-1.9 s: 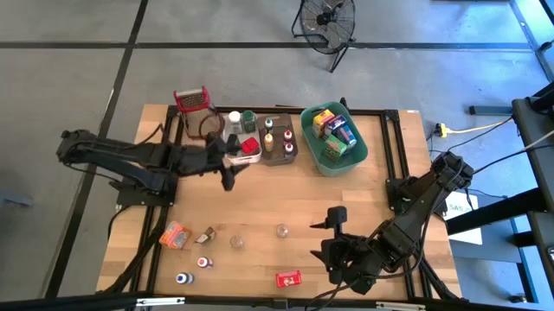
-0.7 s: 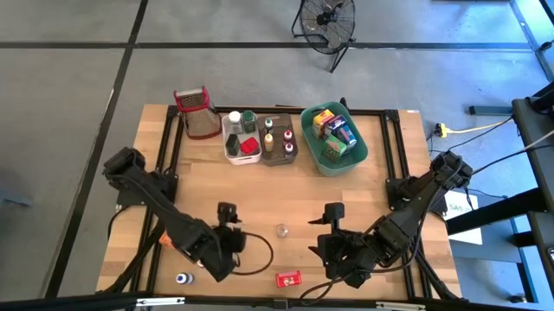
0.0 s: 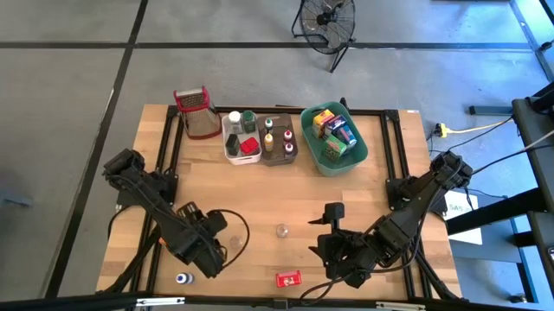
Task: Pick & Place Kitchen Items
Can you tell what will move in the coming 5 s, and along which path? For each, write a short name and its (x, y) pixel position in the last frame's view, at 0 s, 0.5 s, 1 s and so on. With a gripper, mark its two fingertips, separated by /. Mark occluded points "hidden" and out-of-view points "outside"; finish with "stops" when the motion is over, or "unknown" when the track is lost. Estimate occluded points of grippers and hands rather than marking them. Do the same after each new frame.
robot's left gripper: (203, 222)/(212, 238) (197, 224)/(208, 239) (201, 227)/(210, 241) (202, 229)/(206, 236) (203, 231)/(203, 232) (221, 208)/(221, 208) (235, 152)/(235, 152) (243, 120)/(243, 120) (246, 121)/(246, 121) stops

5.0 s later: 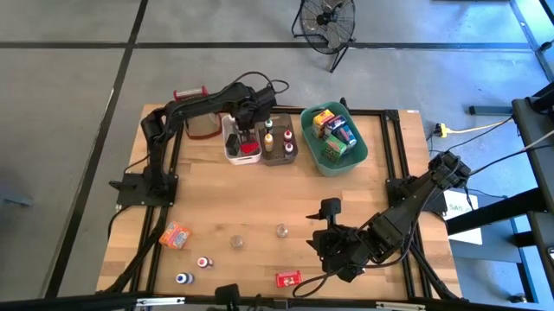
robot's left gripper: (246, 125)/(246, 125) (251, 129)/(251, 129) (251, 128)/(251, 131) (250, 123)/(253, 131) (245, 128)/(248, 138) (248, 127)/(252, 140) (251, 171)/(253, 188) (231, 217)/(233, 239) (203, 233)/(202, 255) (200, 247)/(200, 269) (203, 250)/(201, 271)

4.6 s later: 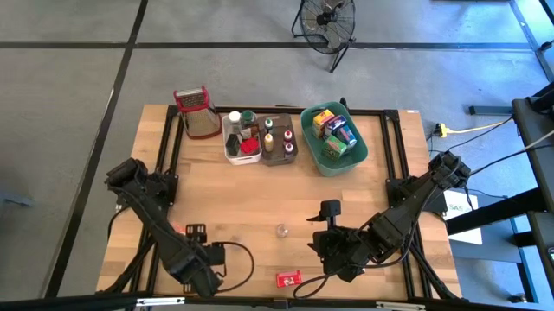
robot's left gripper: (200, 247)/(200, 269) (202, 249)/(200, 270) (205, 252)/(202, 273) (207, 252)/(203, 272) (211, 254)/(208, 268) (212, 255)/(211, 264) (205, 245)/(204, 255) (234, 196)/(231, 205) (268, 151)/(267, 159) (275, 148)/(274, 156) (271, 140)/(271, 147)

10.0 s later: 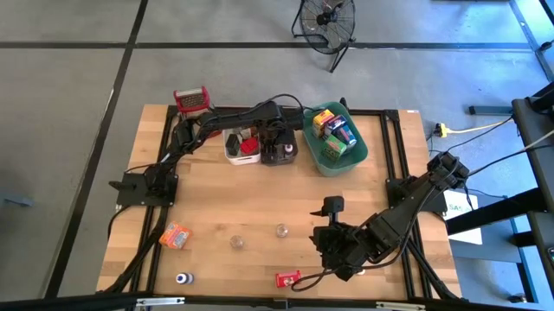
robot's left gripper: (268, 143)/(268, 154) (267, 144)/(267, 156) (258, 157)/(259, 170) (239, 190)/(238, 203) (235, 213)/(233, 226) (235, 220)/(235, 234) (233, 218)/(234, 231) stops
robot's right gripper: (310, 236)/(311, 213) (311, 236)/(312, 213) (313, 240)/(314, 217) (313, 243)/(314, 220) (312, 251)/(311, 228) (309, 268)/(304, 244) (303, 284)/(294, 260) (298, 288)/(286, 267) (300, 293)/(286, 273) (297, 292)/(282, 273) (297, 294)/(281, 277)

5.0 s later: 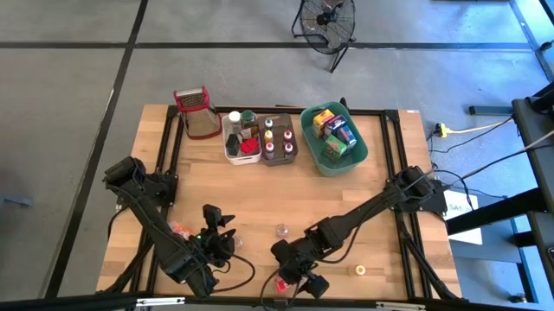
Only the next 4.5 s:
small red box: (287, 281) (288, 282) (287, 283) (287, 283) (287, 283) (287, 283) (288, 282) (291, 275) (301, 247) (317, 195)
robot's right gripper: (297, 294)/(281, 277) (297, 295)/(281, 278) (297, 298)/(280, 281) (296, 294)/(280, 277) (295, 287)/(280, 274) (293, 286)/(282, 276) (293, 285)/(284, 277) (293, 278)/(287, 272) (305, 255)/(301, 247) (318, 189)/(323, 182)

